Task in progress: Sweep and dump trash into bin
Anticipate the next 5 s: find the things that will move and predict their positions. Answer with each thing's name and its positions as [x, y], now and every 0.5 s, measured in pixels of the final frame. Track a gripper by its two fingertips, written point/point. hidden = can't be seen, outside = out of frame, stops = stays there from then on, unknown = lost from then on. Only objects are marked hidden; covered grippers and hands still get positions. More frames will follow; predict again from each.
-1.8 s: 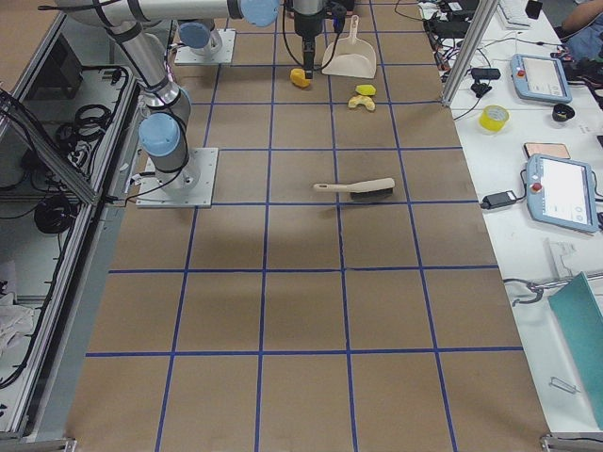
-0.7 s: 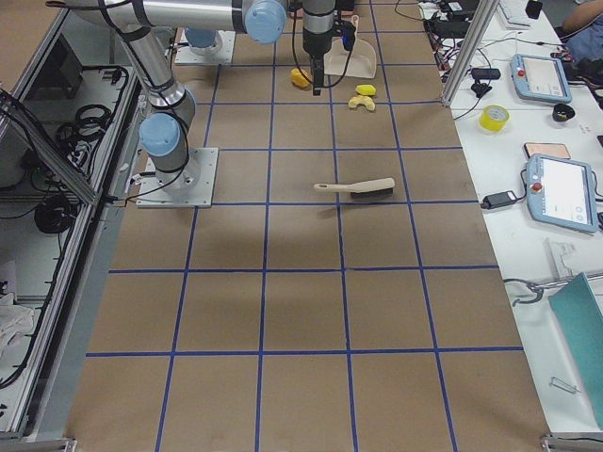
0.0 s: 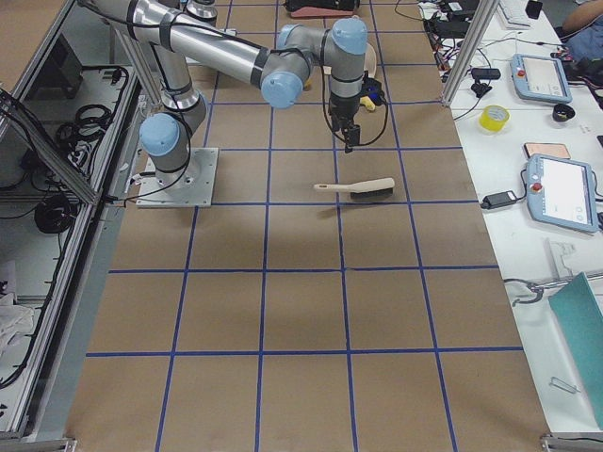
beige hand brush with black bristles: [358, 189] [358, 189] [358, 189] [358, 189] [358, 189] [358, 187] [360, 181] [360, 164] [359, 138] [358, 121] [357, 109]
robot's left gripper: [356, 9]/[339, 11] [362, 20]/[344, 20] [362, 29]/[345, 29] [360, 34]/[344, 33] [360, 38]/[343, 38] [359, 44]/[341, 44] [355, 46]/[345, 46] stops
robot's right gripper: [336, 132]/[348, 151] [337, 159]/[350, 177] [334, 170]/[347, 189] [332, 179]/[344, 197] [329, 184]/[339, 202] [330, 190]/[334, 198] [330, 189]/[333, 194] [336, 176]/[339, 182] [336, 145]/[338, 150] [328, 114]/[328, 119] [330, 102]/[331, 107]

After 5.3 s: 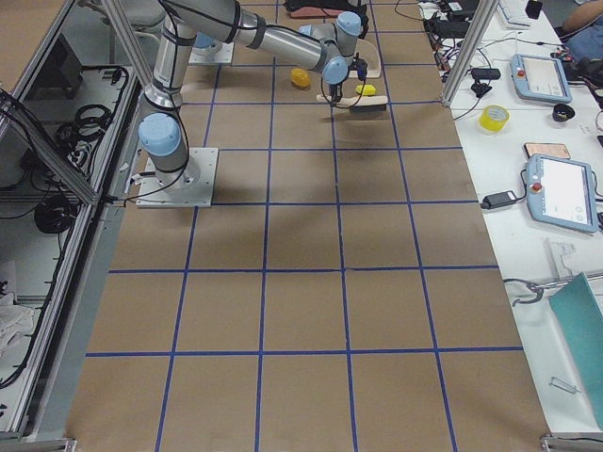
beige hand brush with black bristles: [356, 103] [353, 91] [351, 80] [348, 69] [347, 61] [335, 67] [324, 73] [313, 74] [303, 75] [295, 75] [305, 61]
beige dustpan: [353, 55] [353, 55] [353, 55] [353, 55] [352, 55] [342, 54] [333, 53] [326, 51] [320, 50] [314, 49] [314, 49]
orange potato-like lump: [301, 78] [301, 78] [301, 78] [301, 78] [301, 78] [301, 78] [301, 78] [301, 76] [301, 75] [302, 72] [316, 57]
yellow sponge piece: [366, 89] [365, 79] [365, 68] [365, 59] hidden hidden [343, 54] [337, 54] [330, 53] [324, 52] [324, 51]
pale curved bread piece: hidden hidden hidden hidden hidden hidden [332, 59] [325, 59] [319, 58] [313, 57] [312, 55]
robot's left gripper: [351, 47]/[349, 47] [351, 47]/[349, 47] [351, 47]/[349, 47] [350, 48]/[349, 48] [350, 48]/[348, 48] [347, 44]/[345, 44] [329, 44]/[328, 44] [316, 43]/[314, 43] stops
robot's right gripper: [332, 102]/[332, 106] [329, 95]/[329, 99] [327, 79]/[327, 83] [324, 61]/[323, 65] [324, 53]/[323, 57] [320, 55]/[320, 58] [299, 67]/[297, 71] [283, 76]/[281, 79] [273, 73]/[271, 76] [273, 68]/[271, 72] [284, 53]/[281, 56]

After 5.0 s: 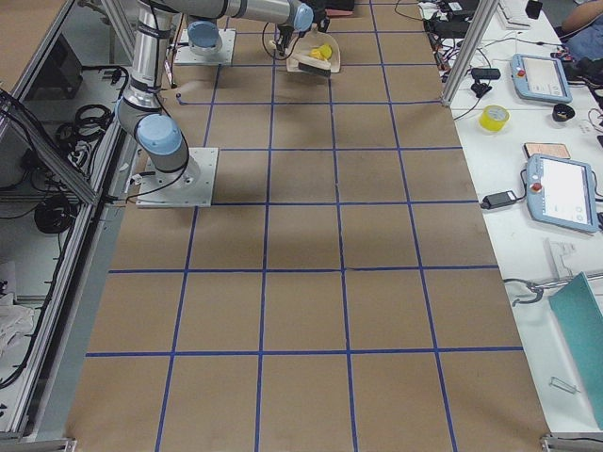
beige hand brush with black bristles: [305, 60] [305, 58] [306, 57] [306, 58] [317, 67] [329, 76] [341, 98] [353, 124] [365, 150] [365, 165] [365, 178]
beige dustpan: [314, 49] [314, 48] [317, 46] [321, 44] [331, 27] [342, 8] hidden hidden hidden hidden hidden
orange potato-like lump: [317, 56] [322, 50] [325, 49] [328, 50] [336, 30] [345, 9] hidden hidden hidden hidden hidden
pale curved bread piece: [312, 55] [317, 52] [322, 51] [328, 52] [333, 31] [339, 9] hidden hidden hidden hidden hidden
robot's left gripper: [314, 40]/[312, 40] [316, 38]/[314, 38] [318, 35]/[317, 35] [321, 37]/[319, 37] [323, 32]/[321, 32] [328, 3]/[326, 4] outside outside outside outside outside
robot's right gripper: [284, 52]/[282, 56] [286, 48]/[284, 51] [282, 45]/[279, 48] [283, 52]/[281, 55] [292, 60]/[291, 63] [302, 74]/[302, 77] [317, 91]/[318, 95] [330, 115]/[331, 120] [336, 150]/[338, 155] [335, 172]/[336, 178] [336, 179]/[337, 184]

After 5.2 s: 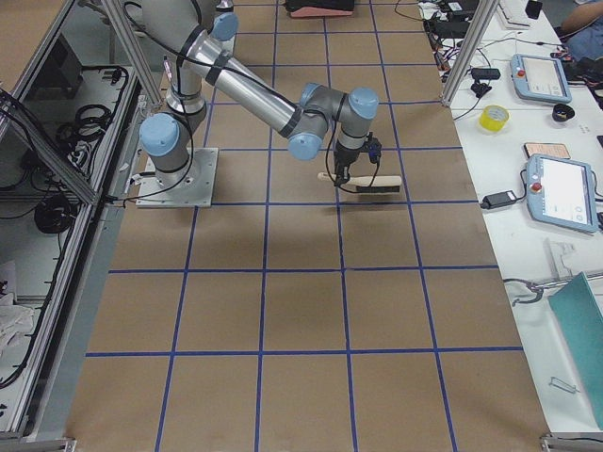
robot's left gripper: outside outside outside outside outside outside outside outside outside outside [295, 1]/[291, 5]
robot's right gripper: [336, 180]/[336, 185] [335, 182]/[336, 187] [336, 182]/[336, 188] [336, 175]/[337, 191] [339, 166]/[340, 186] [339, 142]/[336, 162] [341, 112]/[337, 132] [339, 100]/[335, 118] [340, 100]/[336, 118] [340, 98]/[337, 116] [339, 95]/[336, 113]

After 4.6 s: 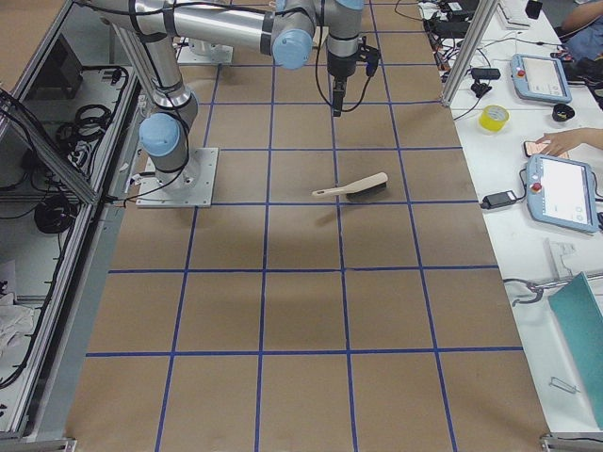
beige dustpan: hidden hidden hidden hidden hidden hidden [348, 5] [360, 15] [361, 28] [358, 42] [356, 51]
robot's left gripper: outside [292, 3]/[288, 8] [284, 3]/[280, 9] [282, 8]/[279, 14] [283, 11]/[281, 15] [285, 12]/[284, 14] outside [333, 8]/[328, 8] [347, 18]/[341, 18] [354, 23]/[347, 23] [357, 31]/[349, 31]
robot's right gripper: [340, 97]/[337, 116] [338, 94]/[336, 113] [337, 93]/[335, 112] [338, 92]/[335, 111] [336, 84]/[334, 102] [333, 74]/[332, 92] stops

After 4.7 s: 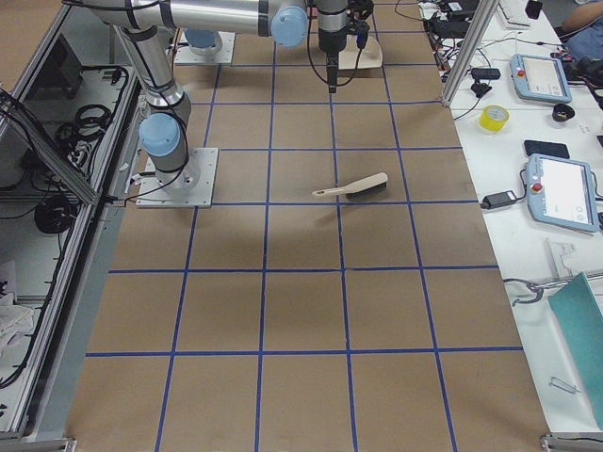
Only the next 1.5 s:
robot's left gripper: [355, 28]/[348, 27] [358, 31]/[348, 30] [356, 10]/[341, 10] outside/[332, 3]

